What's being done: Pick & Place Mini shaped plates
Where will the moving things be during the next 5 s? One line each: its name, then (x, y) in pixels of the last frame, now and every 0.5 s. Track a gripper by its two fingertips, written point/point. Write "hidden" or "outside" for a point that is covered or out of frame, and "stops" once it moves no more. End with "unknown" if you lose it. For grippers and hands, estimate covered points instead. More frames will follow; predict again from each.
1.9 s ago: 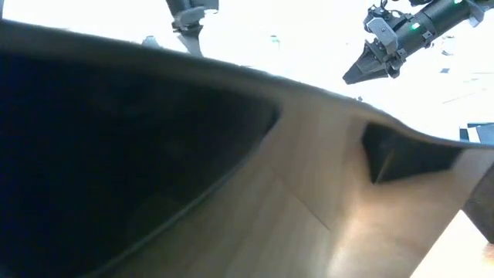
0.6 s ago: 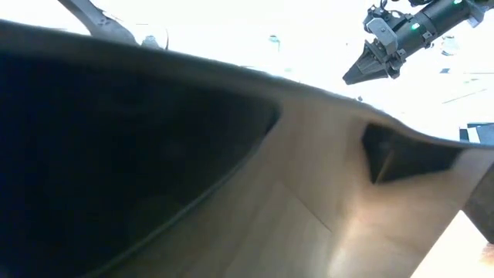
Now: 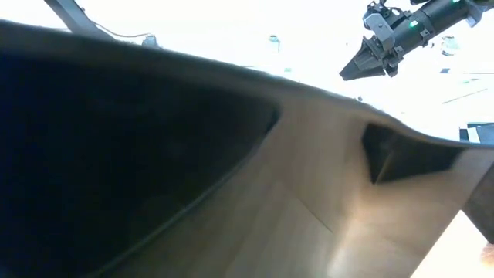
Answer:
flat metal mini plate: hidden hidden hidden hidden (133, 40) (181, 26) (262, 43) (310, 69) hidden hidden hidden
robot's left gripper: (119, 156)/(135, 156) (115, 162)/(128, 163) (119, 169)/(127, 170) (123, 155)/(124, 155) (142, 107)/(143, 106) (190, 39)/(190, 38) (262, 10)/(262, 9) (320, 76)/(320, 76) (333, 110)/(333, 109) (332, 129)/(332, 129) (324, 128)/(330, 124)
robot's right gripper: (340, 74)/(343, 77) (340, 74)/(343, 77) (340, 73)/(343, 77) (340, 74)/(343, 77) (340, 74)/(343, 77) (340, 74)/(343, 77) (340, 73)/(343, 77) (335, 63)/(339, 69) (334, 62)/(338, 69) (332, 64)/(335, 70) (331, 66)/(333, 73)

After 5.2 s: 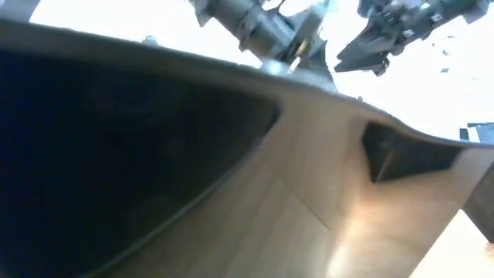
square metal mini plate: hidden hidden hidden hidden hidden (348, 95) (326, 64) hidden hidden hidden hidden
robot's left gripper: (331, 94)/(344, 83) (287, 4)/outside outside outside outside outside outside outside (208, 7)/(216, 5) (203, 16)/(211, 14) (200, 18)/(208, 16)
robot's right gripper: (338, 58)/(337, 67) (371, 97)/(358, 103) (371, 162)/(350, 156) (358, 190)/(340, 182) (351, 183)/(350, 183) (337, 70)/(337, 70) (315, 56)/(315, 56) (295, 79)/(295, 79) (286, 93)/(286, 93) stops

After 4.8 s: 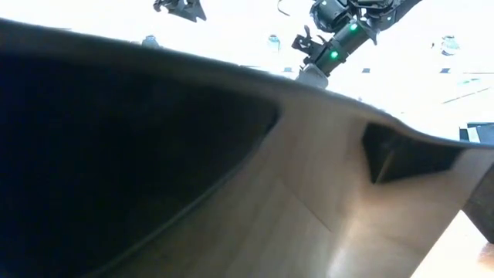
robot's right gripper: (288, 95)/(288, 95) (289, 95)/(289, 95) (288, 94)/(288, 94) (288, 98)/(288, 98) (285, 86)/(287, 85) (351, 67)/(349, 73) outside outside outside outside outside

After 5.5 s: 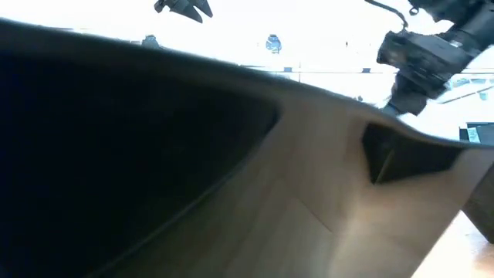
shallow metal mini plate: hidden (324, 74) (304, 80) hidden hidden hidden hidden hidden hidden hidden hidden
robot's left gripper: (207, 17)/(215, 11) (208, 16)/(216, 10) (215, 4)/outside (214, 1)/outside (212, 4)/outside (212, 4)/outside (213, 3)/outside outside outside (30, 23)/outside outside
robot's right gripper: (373, 118)/(373, 118) (325, 73)/(325, 73) (310, 78)/(310, 78) (303, 94)/(303, 94) (302, 98)/(302, 98) (302, 99)/(303, 100) (302, 84)/(309, 88) (310, 35)/(316, 40) (312, 21)/(317, 26) (314, 31)/(319, 34) (316, 37)/(320, 40)

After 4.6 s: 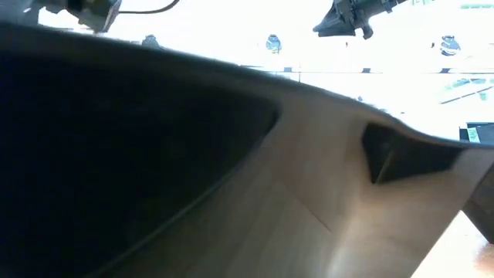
curved metal mini plate: hidden hidden hidden hidden (157, 23) (242, 28) (255, 57) hidden hidden hidden hidden
robot's left gripper: (6, 38)/outside outside outside outside (161, 35)/(162, 35) (233, 27)/(233, 27) (256, 59)/(256, 59) (252, 74)/(252, 74) (256, 71)/(256, 71) (255, 73)/(255, 73) (256, 72)/(254, 74)
robot's right gripper: (314, 31)/(319, 35) (316, 37)/(320, 40) (316, 37)/(320, 40) (317, 40)/(321, 43) (318, 42)/(322, 45) (317, 40)/(321, 43) (317, 40)/(321, 43) (316, 42)/(320, 45) (307, 57)/(311, 58) (304, 48)/(309, 49) (304, 48)/(309, 49)

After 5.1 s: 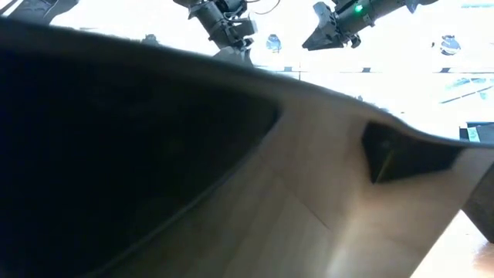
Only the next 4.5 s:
deep metal mini plate: (479, 198) (479, 198) (479, 198) (479, 198) (479, 198) (479, 198) (479, 198) (476, 192) (464, 163) (424, 121)
robot's left gripper: (257, 72)/(255, 74) (263, 66)/(263, 66) outside outside outside (134, 7)/outside outside outside stops
robot's right gripper: (304, 48)/(309, 49) (308, 49)/(312, 51) (336, 55)/(335, 61) (342, 42)/(335, 52) (344, 28)/(338, 40) outside/(437, 20) outside/(476, 68) outside/(469, 103) (454, 165)/(411, 162) (425, 164)/(422, 164)

